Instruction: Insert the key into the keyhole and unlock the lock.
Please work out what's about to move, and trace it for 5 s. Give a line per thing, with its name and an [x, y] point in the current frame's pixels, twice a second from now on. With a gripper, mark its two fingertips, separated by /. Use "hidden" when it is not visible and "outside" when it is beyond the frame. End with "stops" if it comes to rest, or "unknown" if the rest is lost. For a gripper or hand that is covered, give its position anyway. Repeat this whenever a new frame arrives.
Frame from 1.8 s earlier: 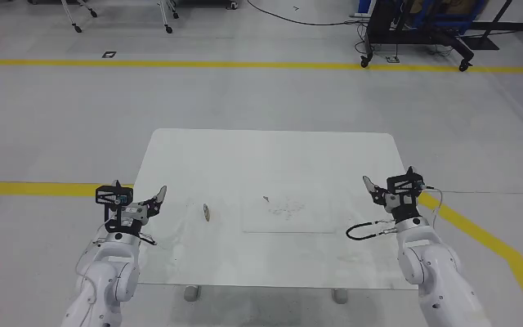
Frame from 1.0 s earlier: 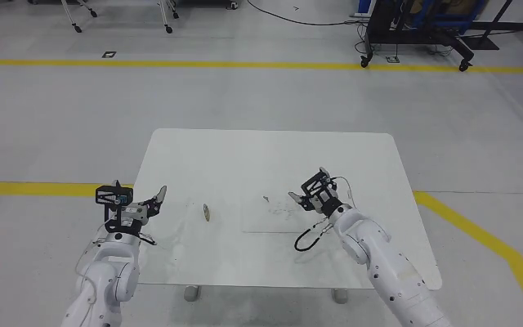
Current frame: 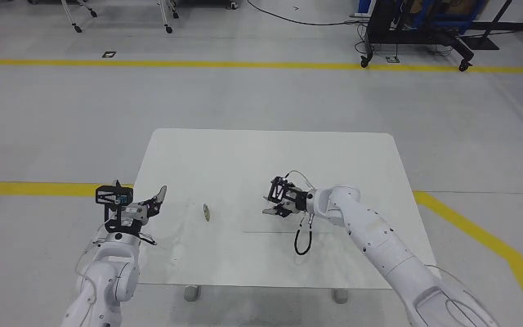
small silver key: [266, 199] [266, 199] [266, 198] [266, 196] [266, 196] [266, 196] [266, 196] [266, 196] [266, 196] [270, 184] [273, 183]
robot's left gripper: [118, 182]/[170, 188] [118, 182]/[170, 188] [118, 182]/[170, 188] [118, 182]/[170, 188] [120, 182]/[172, 189] [197, 177]/[229, 209] [223, 177]/[247, 212] [227, 183]/[249, 216] [228, 183]/[250, 216] [229, 183]/[250, 216] [217, 149]/[245, 185]
robot's right gripper: [263, 215]/[274, 182] [261, 207]/[267, 189] [264, 199]/[264, 198] [264, 194]/[264, 194] [264, 194]/[264, 194] [264, 194]/[264, 194] [264, 194]/[264, 194] [264, 194]/[264, 194] [264, 194]/[264, 194] [267, 182]/[268, 182] [272, 180]/[272, 180]

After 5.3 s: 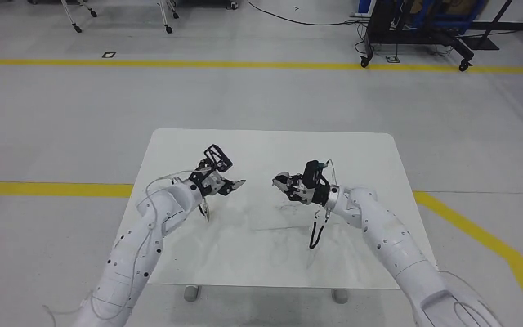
small silver key: [275, 182] [278, 166] [286, 154] [276, 159] [276, 162] stops
robot's left gripper: [217, 151]/[246, 186] [228, 157]/[238, 164] [254, 158]/[244, 158] [263, 167]/[267, 174] [270, 165]/[274, 166] [270, 165]/[273, 165] [272, 166]/[272, 166] [269, 163]/[269, 163] [269, 163]/[269, 163] [270, 165]/[272, 165] [272, 166]/[273, 166]
robot's right gripper: [272, 180]/[273, 180] [280, 159]/[280, 158] [289, 148]/[289, 148] [279, 153]/[279, 153] [278, 156]/[278, 156] [275, 159]/[275, 159] stops

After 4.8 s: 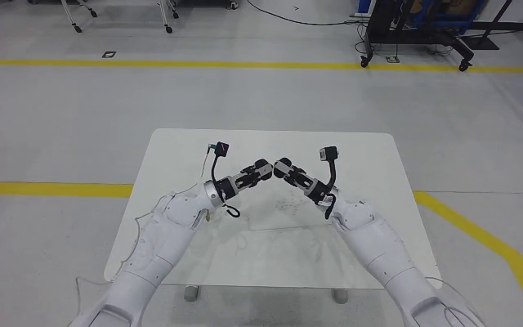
small silver key: [274, 165] [272, 163] [271, 162] [275, 184] [276, 195] [275, 196] [276, 195] [277, 194] [280, 190] stops
robot's left gripper: [272, 166]/[273, 166] [272, 167]/[273, 167] [269, 164]/[269, 164] [270, 182]/[270, 182] [273, 198]/[273, 198] [274, 196]/[274, 196] [274, 197]/[274, 197] [273, 194]/[273, 195] [262, 184]/[273, 194] [210, 181]/[237, 201] [172, 217]/[215, 232]
robot's right gripper: [275, 162]/[275, 162] [273, 163]/[273, 163] [282, 162]/[278, 164] [283, 188]/[285, 173] [280, 205]/[281, 188] [273, 201]/[273, 198] [276, 199]/[276, 196] [277, 196]/[277, 196] [283, 188]/[283, 188] stops

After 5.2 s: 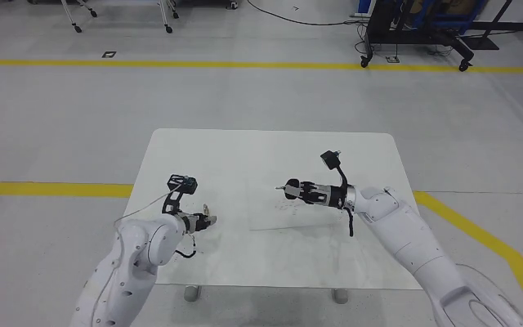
brass padlock: [207, 213] hidden hidden hidden hidden hidden hidden hidden [214, 220] [220, 208] [230, 188]
robot's left gripper: [177, 211]/[220, 219] [193, 205]/[220, 207] [203, 209]/[211, 210] [210, 210]/[211, 210] [213, 212]/[214, 212] [210, 211]/[215, 212] [212, 215]/[213, 215] [210, 215]/[213, 216] [209, 218]/[213, 219] [211, 214]/[211, 215] [231, 176]/[231, 176]

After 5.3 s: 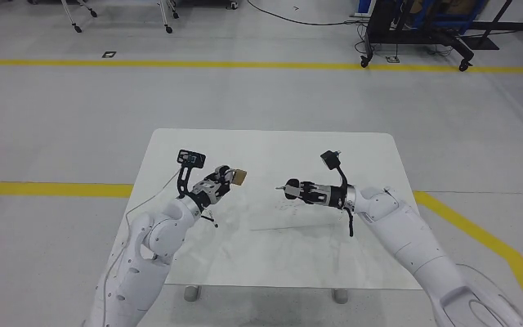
small silver key: [281, 188] [265, 163] [257, 167] [259, 164] [260, 162] [260, 162] [261, 163] [263, 165] [268, 174] [272, 181] [271, 182]
brass padlock: [236, 177] [264, 185] [254, 183] [253, 182] [253, 181] [253, 181] [252, 179] [254, 178] [253, 177] [257, 177] [258, 177]
robot's left gripper: [234, 172]/[234, 172] [261, 180]/[262, 180] [257, 174]/[257, 174] [255, 171]/[255, 171] [255, 171]/[255, 171] [255, 171]/[255, 171] [254, 171]/[254, 170] [257, 172]/[257, 171] [251, 169]/[251, 169] [260, 171]/[260, 171] [256, 169]/[256, 169]
robot's right gripper: [283, 188]/[283, 188] [267, 164]/[267, 163] [259, 167]/[259, 167] [262, 162]/[262, 162] [262, 162]/[262, 162] [262, 162]/[262, 162] [262, 162]/[262, 162] [265, 166]/[265, 166] [268, 172]/[268, 172] [274, 181]/[274, 181] [271, 186]/[271, 186]

